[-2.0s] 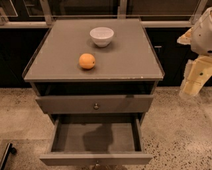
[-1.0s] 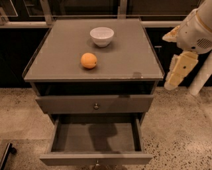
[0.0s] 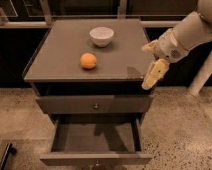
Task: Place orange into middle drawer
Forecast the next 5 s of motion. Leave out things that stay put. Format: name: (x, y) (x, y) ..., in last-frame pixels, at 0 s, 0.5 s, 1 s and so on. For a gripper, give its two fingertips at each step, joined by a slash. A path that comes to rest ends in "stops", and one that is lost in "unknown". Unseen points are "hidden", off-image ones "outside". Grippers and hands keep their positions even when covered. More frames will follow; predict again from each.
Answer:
orange: (88, 61) (88, 61) (88, 61) (88, 61) (88, 61) (88, 61) (88, 61) (88, 61) (89, 60) (90, 61) (94, 65)
white robot gripper with yellowish fingers: (142, 49)/(145, 87) (144, 47)/(143, 85) (129, 40)/(130, 75) (113, 36)/(115, 68) (103, 41)/(105, 71) (95, 46)/(97, 72) (90, 49)/(92, 71) (87, 54)/(89, 67) (87, 54)/(89, 66) (89, 55)/(91, 68) (94, 57)/(95, 72)

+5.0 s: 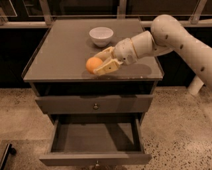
orange: (94, 65) (100, 74) (105, 89) (113, 99) (114, 105) (115, 114) (115, 123) (116, 128) (114, 133) (113, 136) (112, 138)
white robot gripper with yellowish fingers: (94, 57)/(95, 72) (100, 65)/(100, 83) (106, 79)/(102, 98) (116, 90)/(109, 107) (118, 97)/(110, 114) (119, 107)/(110, 122) (120, 117)/(110, 129) (120, 123)/(110, 134) (119, 128)/(109, 138) (117, 132)/(108, 142) (116, 134)/(107, 144)

